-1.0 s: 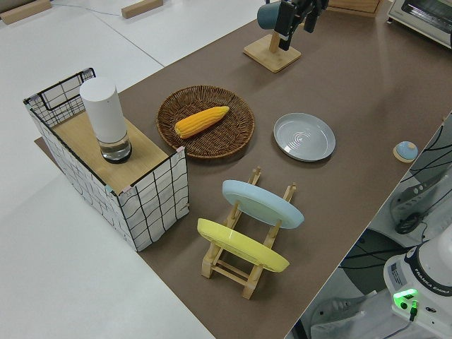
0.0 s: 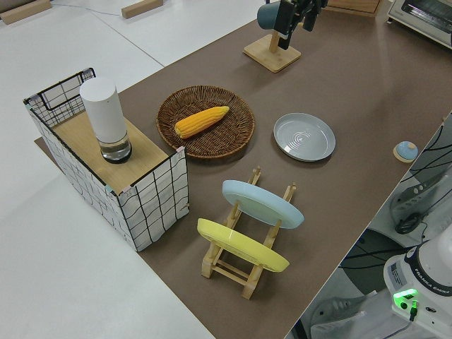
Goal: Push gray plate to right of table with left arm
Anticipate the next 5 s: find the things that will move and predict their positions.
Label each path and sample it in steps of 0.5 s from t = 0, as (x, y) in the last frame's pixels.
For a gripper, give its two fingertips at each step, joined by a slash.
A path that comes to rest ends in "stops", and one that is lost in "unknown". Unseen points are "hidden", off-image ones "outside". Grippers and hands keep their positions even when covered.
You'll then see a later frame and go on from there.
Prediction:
gray plate: (304, 137) (304, 137) (304, 137) (304, 137) (304, 137) (304, 137) (304, 137) (304, 137) (304, 136) (305, 134) (323, 122)
black robot gripper: (283, 48)/(308, 30) (284, 59)/(308, 41) (285, 69)/(308, 52) (284, 95)/(306, 77) (284, 124)/(304, 104) (283, 151)/(301, 130) (283, 160)/(299, 141) (283, 168)/(296, 151) (287, 161)/(294, 152) (292, 154)/(294, 151) (312, 141)/(315, 138)

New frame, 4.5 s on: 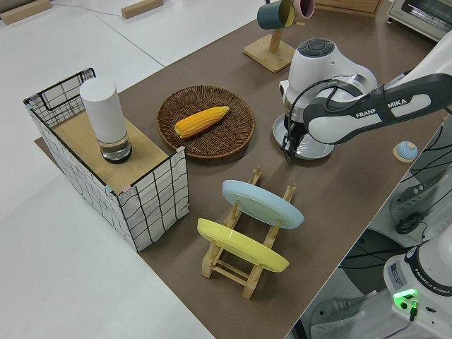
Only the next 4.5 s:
gray plate: (304, 135) (322, 123) (341, 111) (357, 99) (368, 88) (374, 83) stops
black robot gripper: (290, 155)/(292, 152) (311, 142)/(313, 139) (332, 129)/(334, 126) (349, 116)/(352, 113) (361, 104)/(364, 101) (366, 102)/(373, 93) (366, 103)/(378, 86) (345, 94)/(358, 76) (323, 86)/(338, 66) (312, 81)/(327, 60)

